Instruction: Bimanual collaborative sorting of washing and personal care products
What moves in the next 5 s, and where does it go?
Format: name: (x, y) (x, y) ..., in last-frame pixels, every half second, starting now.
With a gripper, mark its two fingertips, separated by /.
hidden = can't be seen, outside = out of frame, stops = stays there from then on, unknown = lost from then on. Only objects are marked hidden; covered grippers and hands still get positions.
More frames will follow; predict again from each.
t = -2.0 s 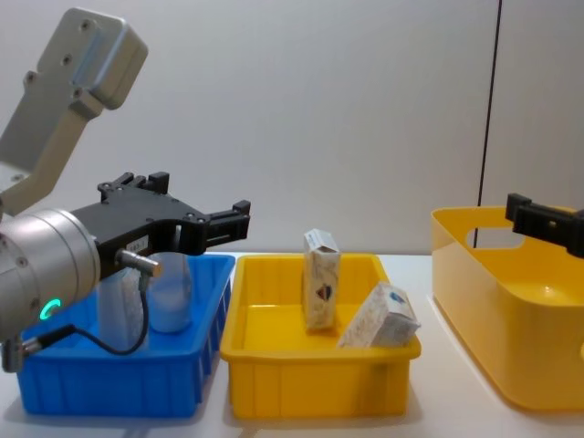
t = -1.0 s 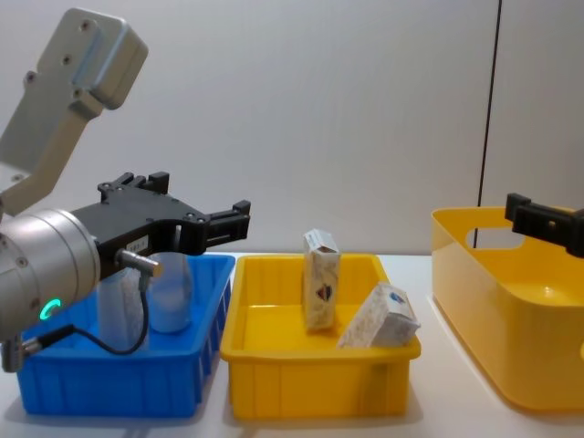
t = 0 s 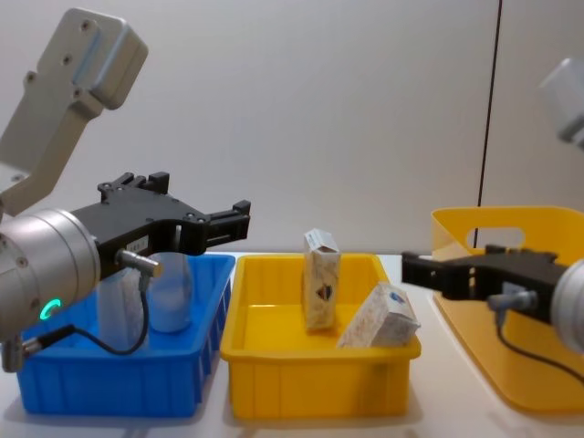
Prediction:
white patterned carton: (376, 326) (376, 326) (376, 326) (376, 326) (360, 322) (350, 318) (353, 314) (353, 284) (370, 215) (450, 180) (530, 191)
light blue and white tube: (120, 284) (120, 284) (120, 284) (120, 284) (116, 284) (109, 284) stops
shallow yellow tray: (318, 334) (318, 334) (318, 334) (318, 334) (304, 329) (295, 326) stops
shallow blue tray: (123, 335) (123, 335) (123, 335) (123, 335) (119, 335) (112, 335) stops
right gripper: (407, 267)/(492, 256) (384, 282)/(464, 273) (360, 297)/(437, 289) (337, 311)/(410, 305) (322, 314)/(391, 308) (324, 314)/(378, 307) (338, 309)/(371, 302) (338, 272)/(368, 266) (360, 200)/(392, 195) (439, 157)/(470, 151) (515, 159)/(546, 152)

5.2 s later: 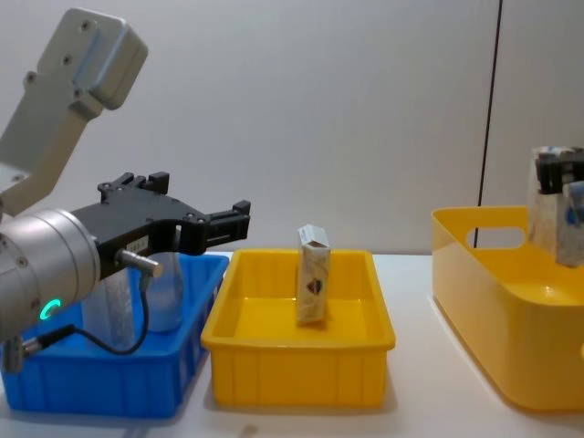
white patterned carton: (558, 205) (549, 270) (542, 321) stops
left gripper: (162, 185)/(243, 218) (162, 185)/(243, 218) (161, 185)/(242, 218) (160, 186)/(240, 219) (127, 187)/(208, 214) (87, 188)/(169, 207) (78, 196)/(158, 212) (76, 211)/(157, 224) (73, 224)/(155, 237) (82, 235)/(161, 246) (94, 245)/(169, 253)
right gripper: (541, 170)/(573, 162) (536, 182)/(579, 176) (528, 186)/(582, 180) (505, 160)/(582, 144) (496, 149)/(580, 131) (490, 142)/(575, 123) stops

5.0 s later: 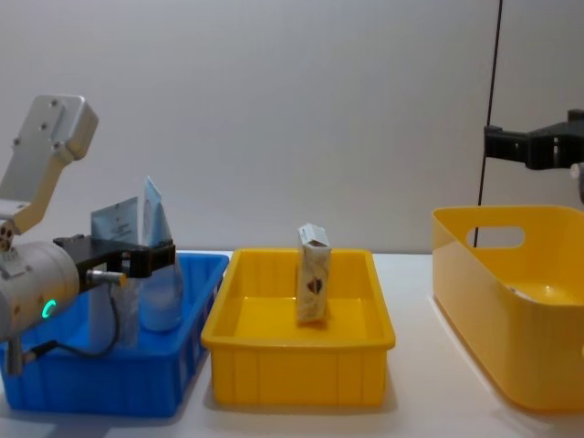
light blue and white tube: (114, 284) (126, 286) (127, 286) (127, 270) (148, 224) (180, 178) (239, 147) (305, 127) (334, 118) (340, 115) (342, 114)
left gripper: (94, 245)/(169, 253) (119, 253)/(155, 258) (124, 258)/(144, 260) (123, 237)/(143, 240) (143, 188)/(164, 192) (173, 143)/(195, 147) (232, 112)/(254, 115) (295, 90)/(318, 92) (325, 80)/(348, 81) (332, 78)/(355, 78) (334, 78)/(358, 78)
right gripper: (489, 141)/(574, 122) (489, 141)/(574, 122) (489, 141)/(574, 122) (489, 141)/(574, 122) (489, 141)/(574, 122) (489, 141)/(574, 122) (489, 141)/(573, 122) (481, 143)/(564, 124) (448, 151)/(528, 130) (394, 172)/(469, 145) (356, 193)/(425, 162)

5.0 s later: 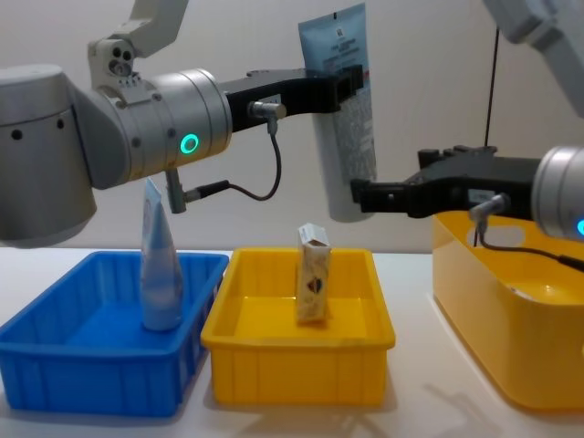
light blue and white tube: (342, 114) (342, 114) (342, 114) (343, 111) (350, 104) (403, 101) (464, 116) (505, 163) (547, 209) (580, 246) hidden
left gripper: (334, 78)/(358, 78) (334, 78)/(358, 78) (334, 78)/(358, 78) (327, 77)/(368, 77) (318, 75)/(378, 77) (312, 73)/(384, 78) stops
right gripper: (356, 193)/(425, 162) (332, 197)/(400, 166) (308, 202)/(374, 171) (309, 194)/(364, 169) (315, 183)/(362, 165) (363, 176)/(411, 162) (421, 181)/(470, 170) (462, 198)/(511, 185) (502, 215)/(551, 200) (536, 224)/(582, 207) (546, 199)/(582, 185)

